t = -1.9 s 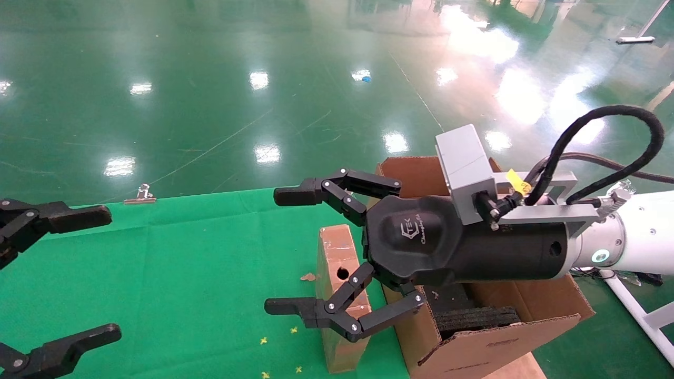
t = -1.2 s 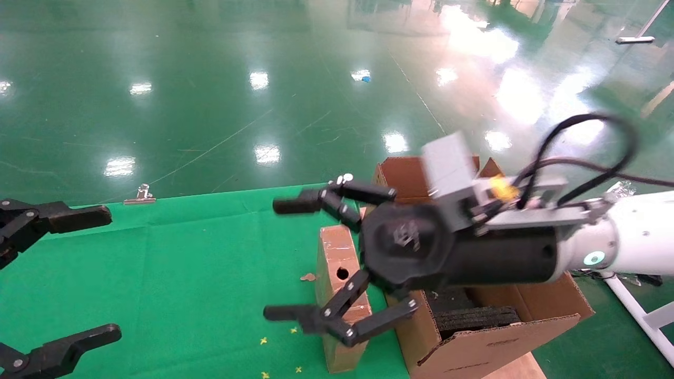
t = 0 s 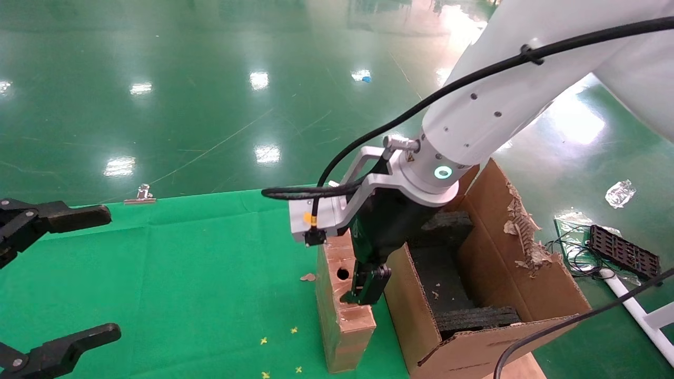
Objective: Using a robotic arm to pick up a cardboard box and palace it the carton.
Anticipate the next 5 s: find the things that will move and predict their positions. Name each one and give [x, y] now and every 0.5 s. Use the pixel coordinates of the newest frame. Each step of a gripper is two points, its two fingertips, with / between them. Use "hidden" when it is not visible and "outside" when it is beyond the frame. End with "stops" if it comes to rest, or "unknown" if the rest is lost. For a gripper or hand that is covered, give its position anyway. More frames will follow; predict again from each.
small brown cardboard box: [343, 299] [343, 299] [343, 299] [343, 299] [348, 298] [351, 300] [402, 157] [474, 115] [515, 207] [509, 249] [499, 257]
robot's left gripper: [59, 323]/[57, 218] [59, 323]/[57, 218] [59, 323]/[57, 218] [59, 323]/[57, 218] [62, 319]/[60, 220] [75, 299]/[72, 231] [85, 274]/[83, 249] [86, 264]/[85, 258] [85, 269]/[84, 254] [80, 289]/[78, 238] [67, 312]/[65, 223]
robot's right gripper: [345, 292]/[336, 240] [350, 280]/[362, 235] [331, 283]/[366, 260] [330, 292]/[365, 270] [338, 297]/[368, 276] [346, 290]/[362, 278] [368, 149]/[375, 145] [492, 125]/[500, 123] [523, 207]/[531, 206] [518, 240]/[525, 239] [502, 252]/[508, 251]

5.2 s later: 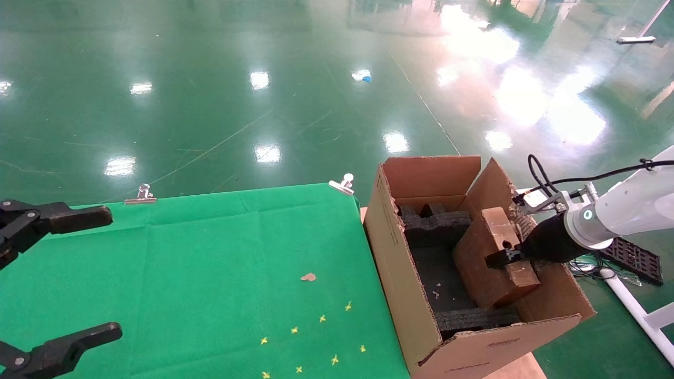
small brown cardboard box: [495, 259] [494, 257] [483, 266] [471, 274] [467, 278] stops
robot's right gripper: [501, 253]/[507, 252] [499, 251]/[509, 249] [491, 218]/[512, 214] [489, 128]/[522, 116] [418, 139]/[445, 123] [345, 174]/[366, 150] [298, 205]/[314, 166] [276, 254]/[285, 185] [275, 303]/[278, 207] [275, 294]/[279, 202] [275, 291]/[279, 201]

